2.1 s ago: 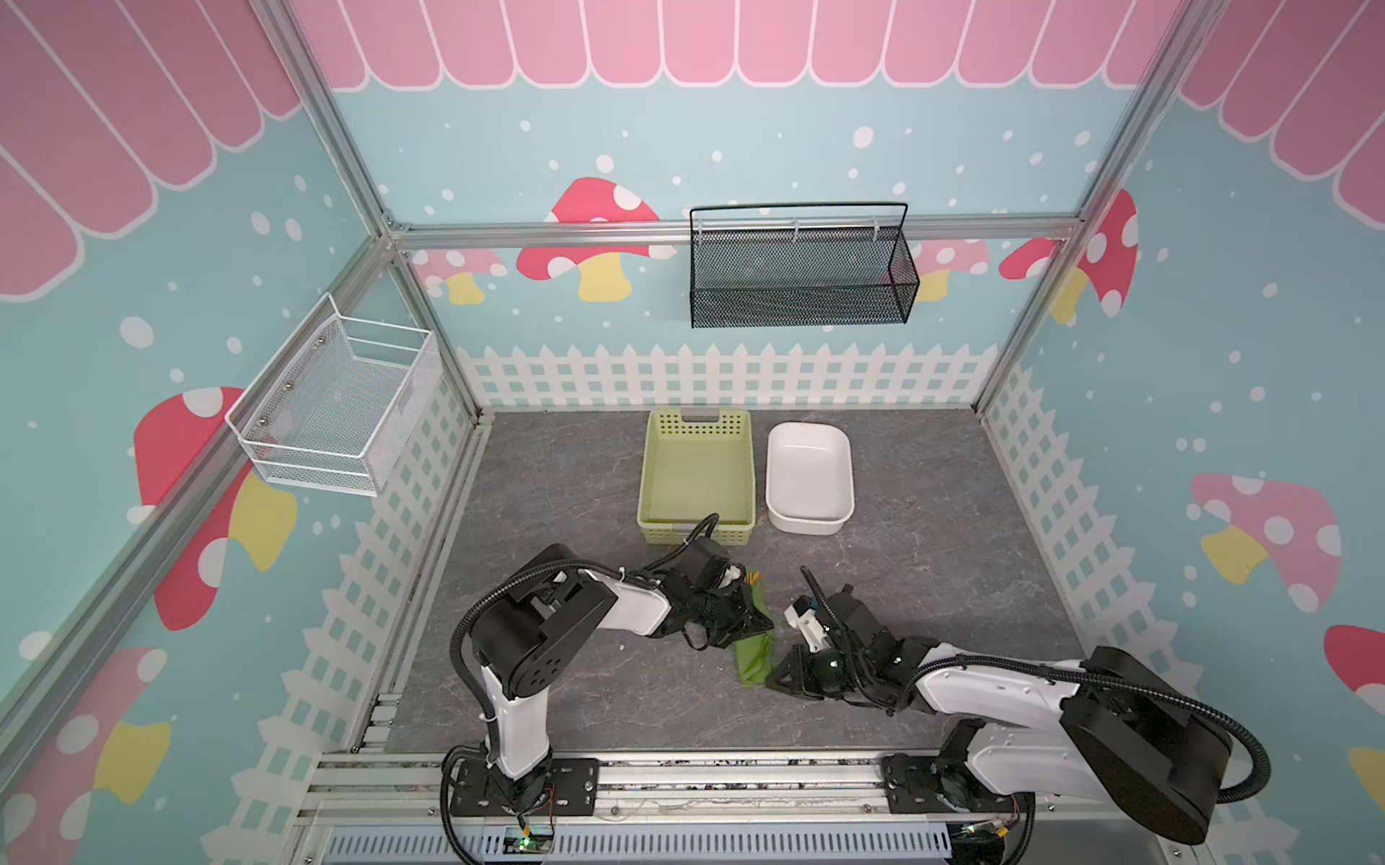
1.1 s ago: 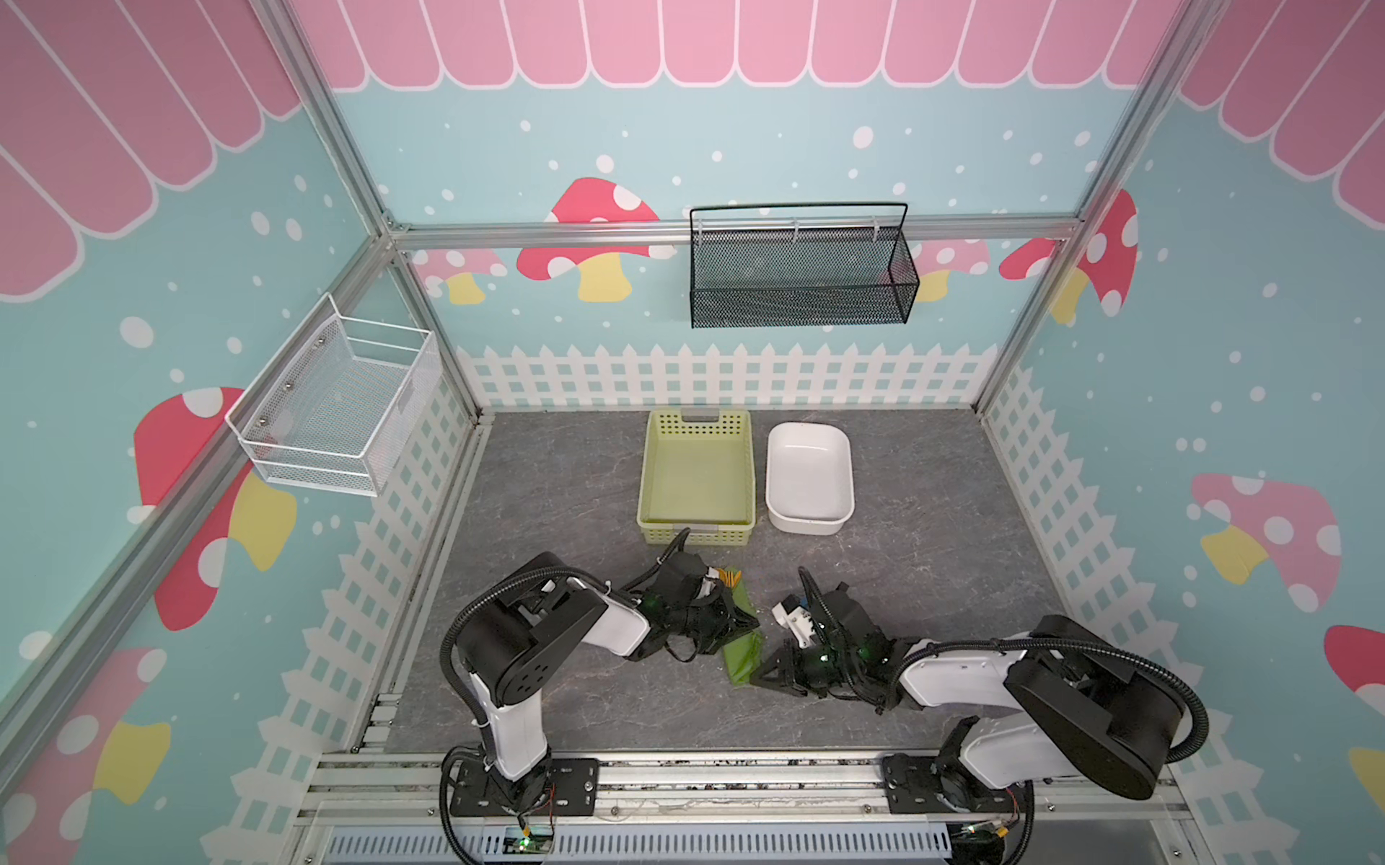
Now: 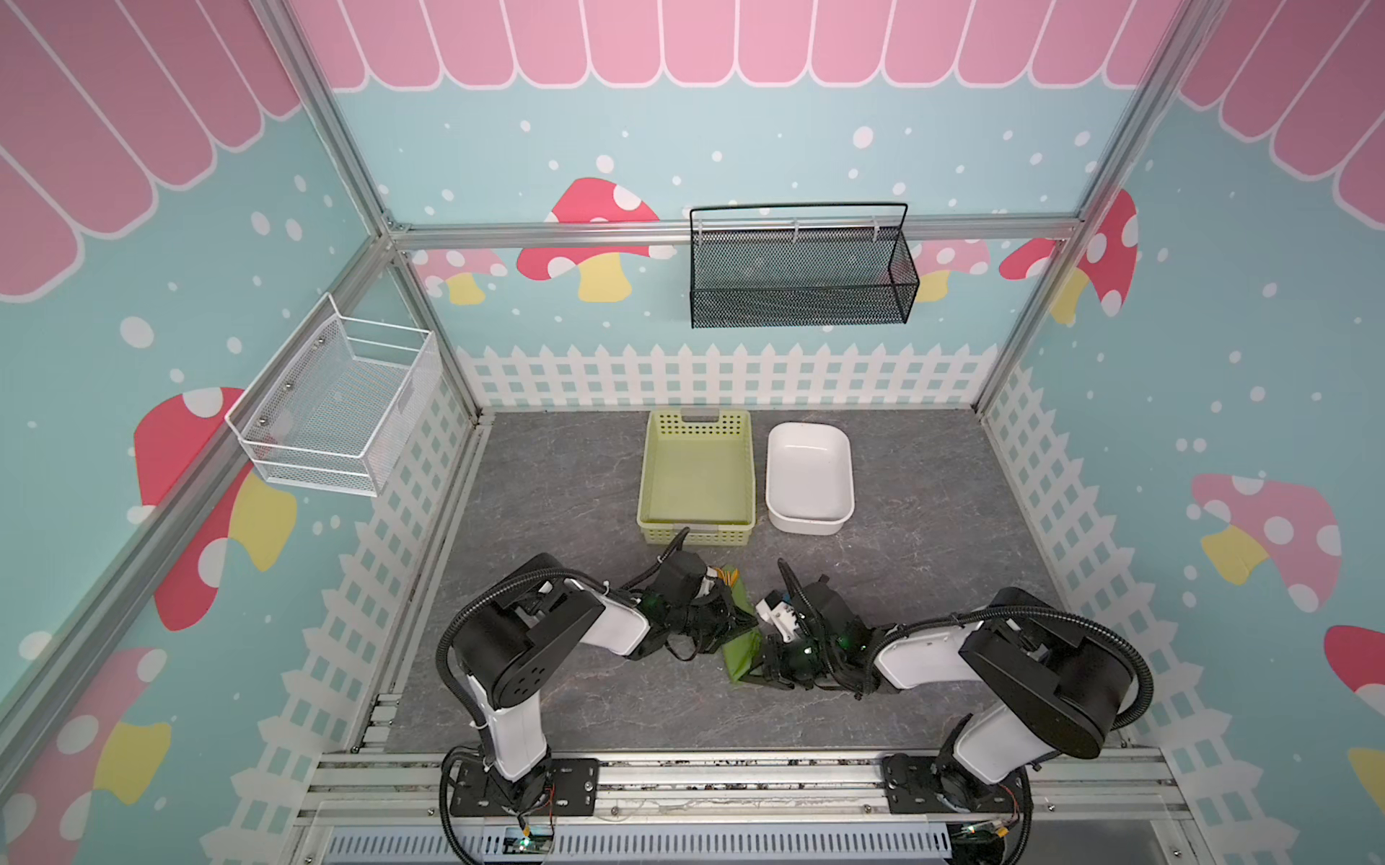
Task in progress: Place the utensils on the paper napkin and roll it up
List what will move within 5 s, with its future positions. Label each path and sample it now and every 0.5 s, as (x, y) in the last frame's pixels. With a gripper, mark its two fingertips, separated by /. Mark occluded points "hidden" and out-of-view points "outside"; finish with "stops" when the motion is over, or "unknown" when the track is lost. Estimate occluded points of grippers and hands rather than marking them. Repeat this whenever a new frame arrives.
robot's left gripper: (756, 624)/(756, 623) (762, 623)/(762, 623) (771, 625)/(771, 624) (771, 626)/(772, 626) (764, 621)/(764, 621) (763, 622)/(764, 621) (763, 622)/(764, 622) (763, 622)/(764, 622) (754, 610)/(762, 606) (743, 599)/(752, 596) (738, 627)/(738, 627)
robot's right gripper: (740, 676)/(741, 676) (741, 676)/(741, 676) (740, 676)/(741, 677) (743, 675)/(744, 675) (769, 665)/(773, 667) (752, 654)/(765, 657) (759, 661)/(760, 661) stops

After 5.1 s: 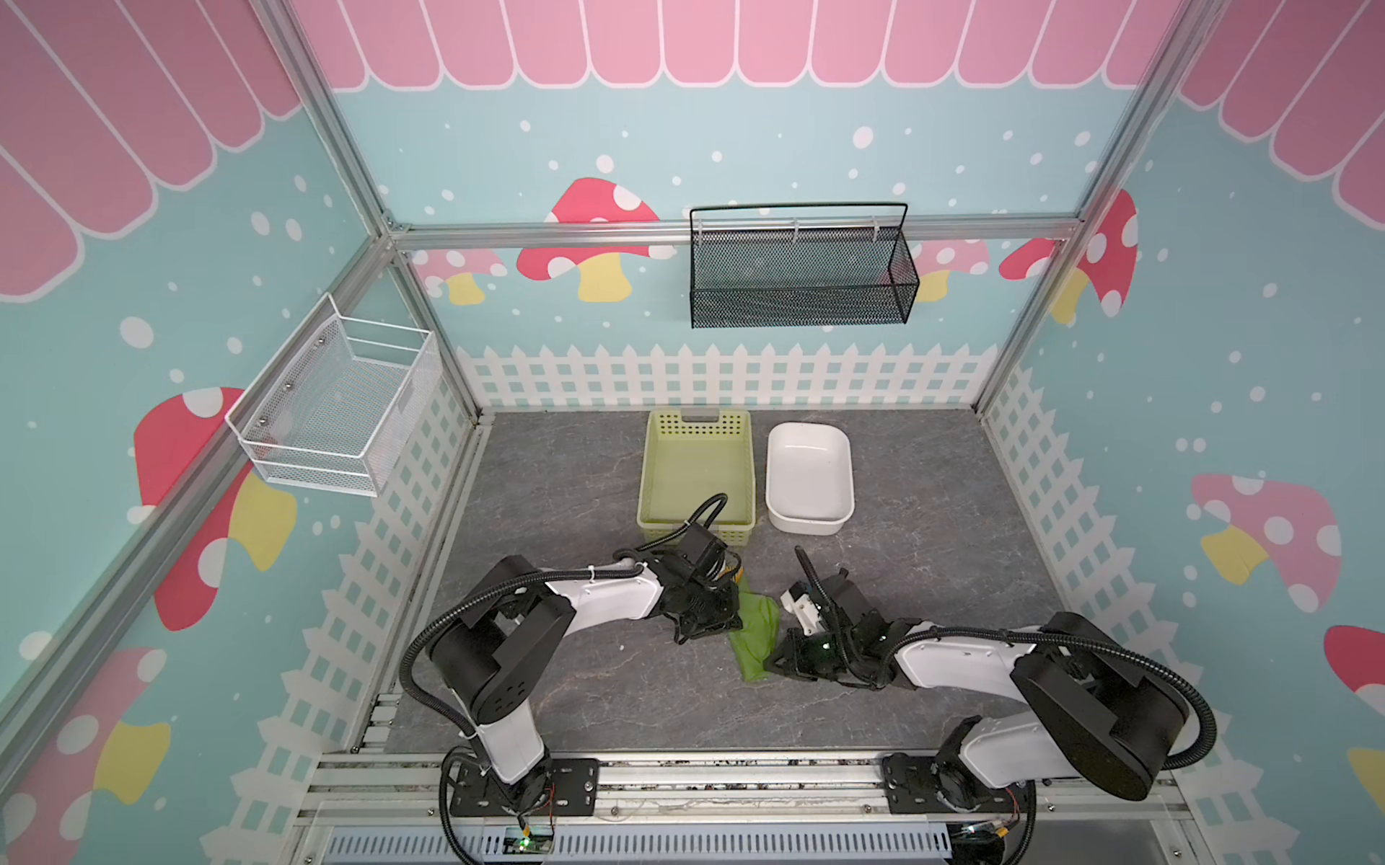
robot's left gripper: (740, 627)/(740, 627) (745, 627)/(745, 627) (745, 627)/(745, 627) (745, 627)/(745, 627) (755, 637)/(755, 637) (749, 668)/(749, 668) (740, 673)/(741, 673) (754, 663)/(755, 663) (752, 665)/(753, 665) (749, 643)/(750, 643) (743, 633)/(744, 633)

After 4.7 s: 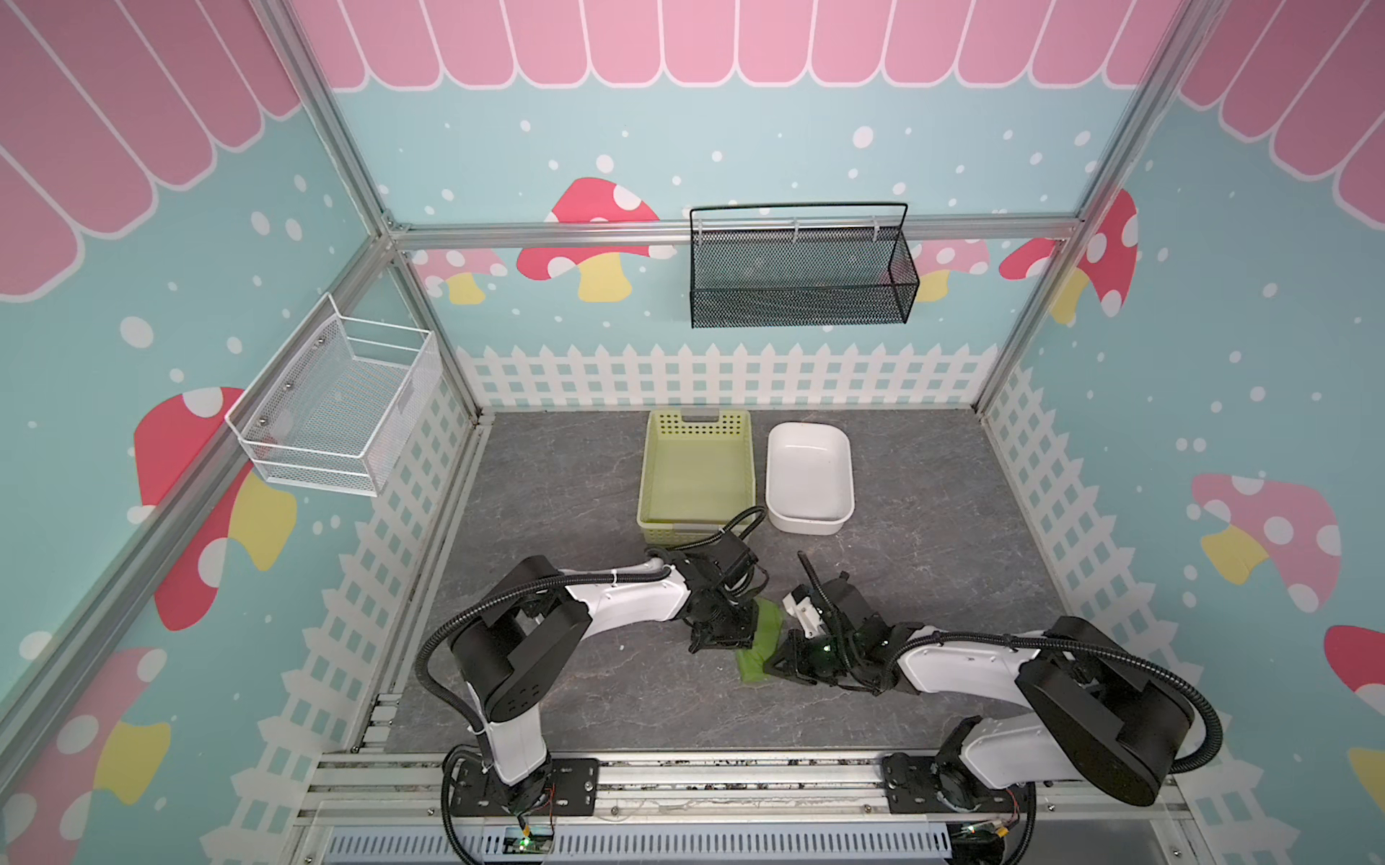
robot's left gripper: (749, 645)/(749, 645) (738, 622)/(739, 622) (737, 626)/(738, 626) (732, 593)/(732, 593) (732, 591)/(733, 591) (759, 605)/(760, 605) stops
robot's right gripper: (766, 669)/(766, 669) (766, 669)/(766, 669) (766, 669)/(767, 669) (766, 669)/(766, 669) (764, 669)/(765, 670) (764, 669)/(765, 670) (764, 668)/(767, 669) (780, 640)/(793, 645) (772, 621)/(786, 625) (771, 611)/(778, 613) (775, 613)/(776, 613)

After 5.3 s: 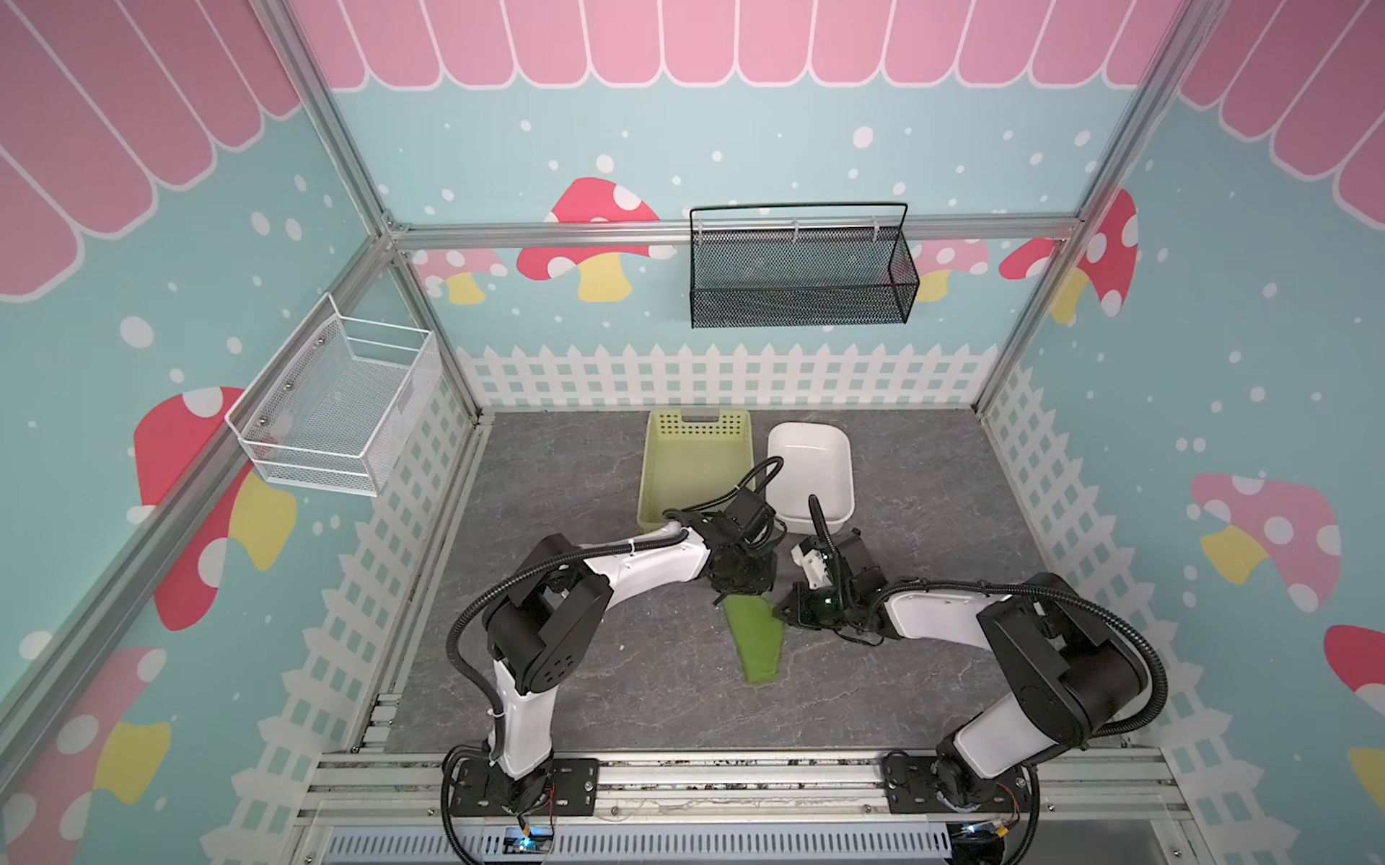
robot's left gripper: (766, 586)/(767, 586) (759, 584)/(760, 584) (758, 582)/(758, 582) (763, 585)/(763, 585) (775, 591)/(776, 591) (767, 596)/(768, 596) (768, 596)/(768, 596) (774, 591)/(775, 591) (757, 629)/(758, 629) stops

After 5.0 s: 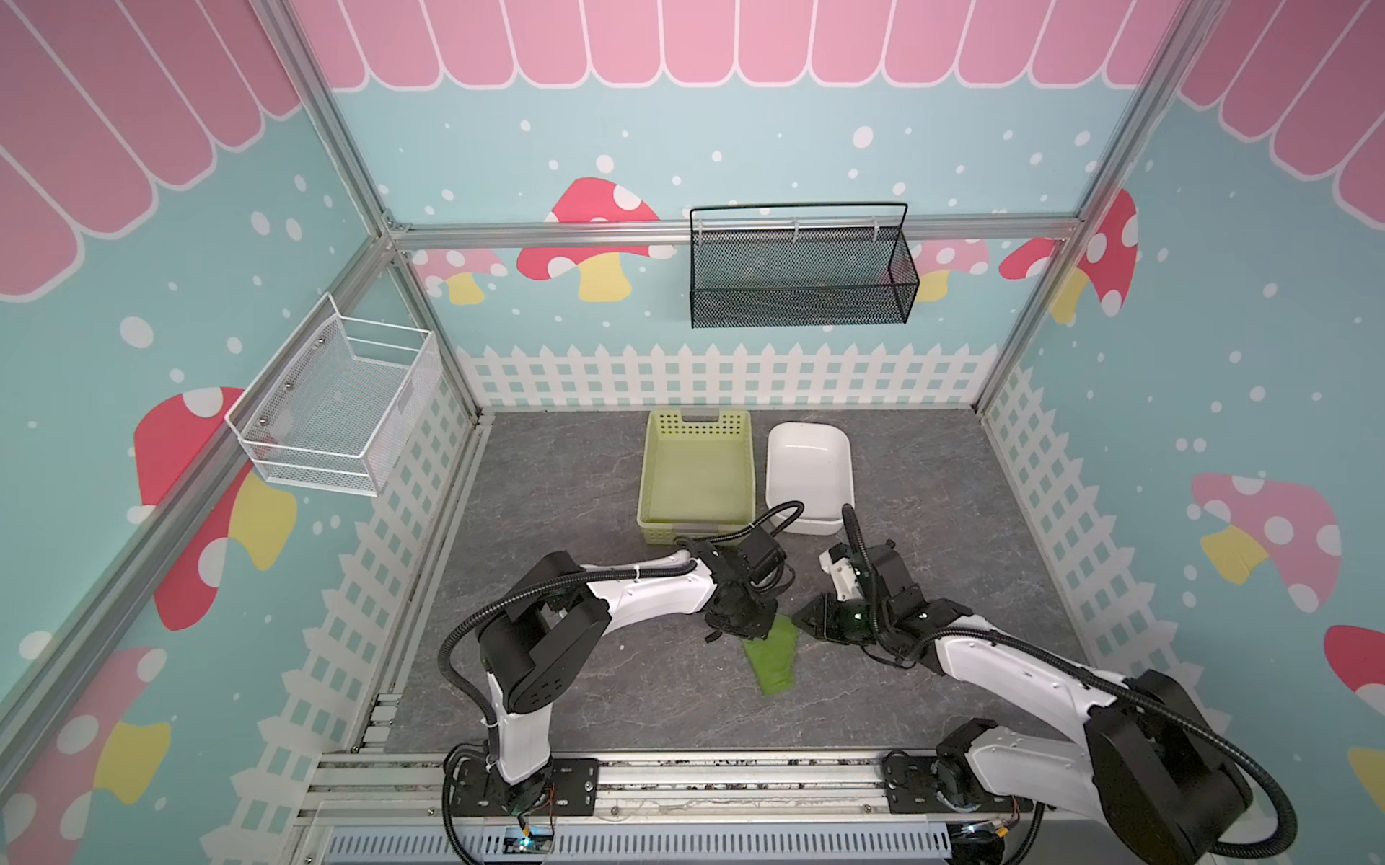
robot's right gripper: (793, 620)/(800, 622) (785, 677)/(795, 682) (779, 673)/(786, 677) (783, 667)/(784, 668) (789, 673)/(790, 673) (789, 673)/(790, 673) (789, 673)/(790, 673) (795, 653)/(803, 655) (777, 640)/(784, 641) stops

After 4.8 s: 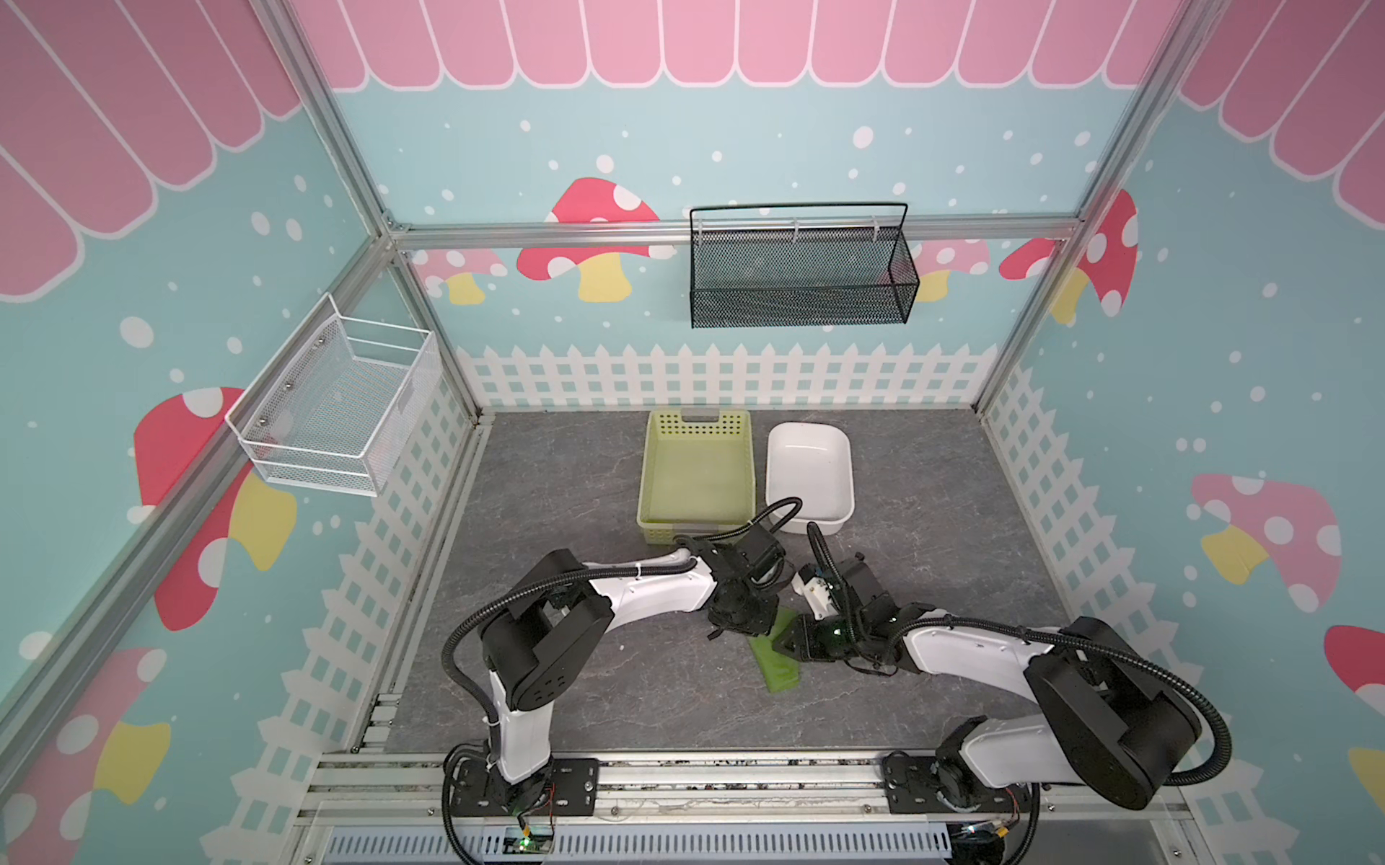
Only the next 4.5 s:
green paper napkin: (773, 642) (773, 642) (775, 644) (778, 640) (779, 635) (779, 632) (779, 629) (780, 589) (783, 529) (792, 491)
orange plastic spoon: hidden hidden (768, 627) (770, 620) (770, 613) (770, 611) (772, 606) (773, 564) (773, 502) (777, 461)
orange plastic fork: hidden hidden (777, 629) (778, 623) (779, 617) (779, 615) (780, 610) (781, 569) (783, 506) (790, 465)
robot's left gripper: (761, 628)/(763, 628) (761, 628)/(764, 628) (758, 606)/(762, 606) (727, 613)/(739, 608) (747, 621)/(759, 610) (769, 614)/(779, 603) (777, 607)/(782, 601) (777, 582)/(779, 580) (780, 498)/(781, 498) (789, 460)/(790, 461)
robot's right gripper: (774, 646)/(785, 647) (771, 647)/(776, 647) (777, 650)/(778, 650) (783, 647)/(784, 647) (781, 640)/(782, 641) (776, 637)/(777, 637) (777, 639)/(778, 639) (781, 624)/(785, 626) (801, 563)/(813, 559) (809, 565)/(814, 528)

